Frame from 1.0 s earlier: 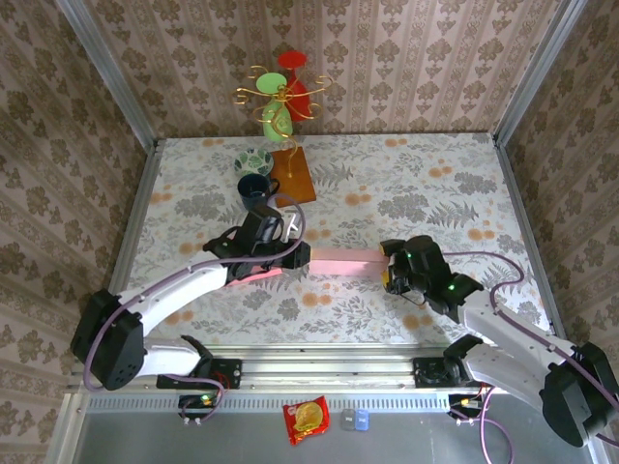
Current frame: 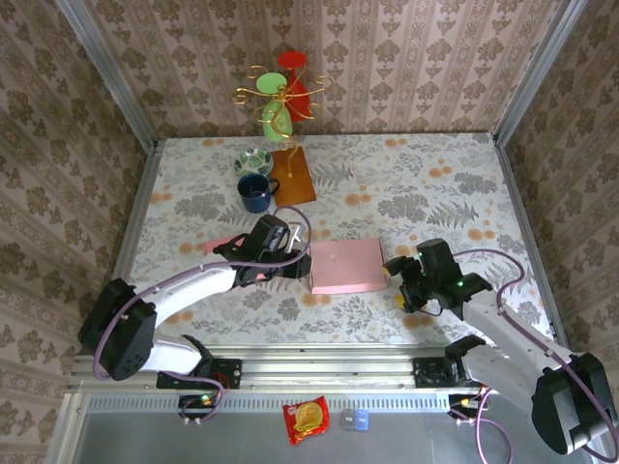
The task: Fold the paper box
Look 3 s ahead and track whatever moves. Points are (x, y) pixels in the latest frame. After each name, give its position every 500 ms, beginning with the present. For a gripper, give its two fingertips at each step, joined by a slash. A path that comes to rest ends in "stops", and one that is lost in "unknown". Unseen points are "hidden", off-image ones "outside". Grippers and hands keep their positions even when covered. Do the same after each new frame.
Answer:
robot's left gripper: (302, 263)/(310, 265) (266, 229)/(290, 230) (200, 233)/(236, 224) (179, 242)/(215, 229) (176, 237)/(212, 231) (178, 225)/(212, 223) (177, 227)/(211, 224)
robot's right gripper: (385, 271)/(395, 295) (396, 235)/(423, 255) (433, 242)/(469, 252) (421, 215)/(455, 219) stops

